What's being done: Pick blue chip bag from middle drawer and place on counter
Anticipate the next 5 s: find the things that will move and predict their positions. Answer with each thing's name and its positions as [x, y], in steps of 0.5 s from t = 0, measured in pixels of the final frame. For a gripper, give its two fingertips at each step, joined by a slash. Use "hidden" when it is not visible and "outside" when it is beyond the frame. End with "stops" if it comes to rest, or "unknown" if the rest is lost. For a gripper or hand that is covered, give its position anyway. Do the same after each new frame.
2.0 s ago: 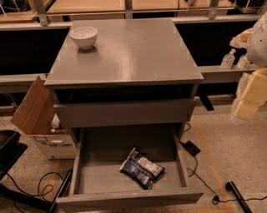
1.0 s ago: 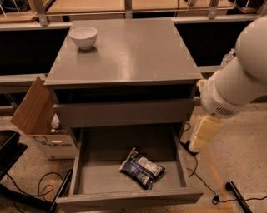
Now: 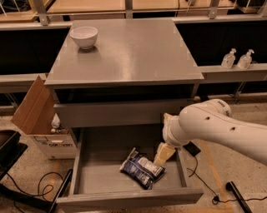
robot gripper with yellow fingers: [157, 164]/[165, 116] [152, 172]/[158, 124] [147, 181]/[152, 135] [144, 187]/[148, 144] [142, 187]/[147, 150] [141, 187]/[145, 157] [140, 186]/[142, 163] [140, 183]/[142, 165] [140, 181]/[142, 166] stops

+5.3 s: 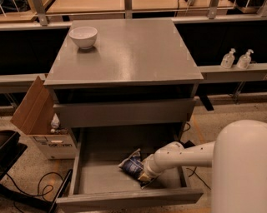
blue chip bag: [139, 168] [146, 158] [153, 148] [159, 137] [161, 119] [157, 109] [158, 97] [168, 86] [176, 65] [183, 37] [189, 17]
robot gripper with yellow fingers: [140, 179]/[141, 168] [148, 169]/[149, 157] [157, 159]/[157, 146] [164, 149]/[165, 134] [165, 131]/[166, 115] [160, 121]/[162, 105] [160, 109]/[162, 93] [169, 96]/[170, 81] [176, 74]/[177, 60] [182, 48]/[183, 33] [187, 28]/[188, 14]

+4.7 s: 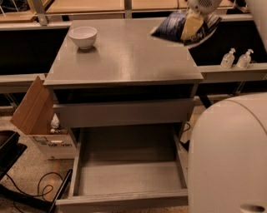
blue chip bag: [186, 28] [191, 12] [188, 9] [178, 13] [172, 16] [170, 23] [169, 25] [167, 28] [161, 34] [157, 46] [156, 51]
robot gripper with yellow fingers: [184, 39]/[185, 25] [189, 23]/[190, 8] [184, 20]/[186, 6] [174, 24]/[175, 11] [168, 27]/[169, 15] [166, 32]/[167, 20] [165, 35]/[166, 23] [164, 37]/[165, 25] [161, 41]/[162, 27] [157, 46]/[167, 22] outside

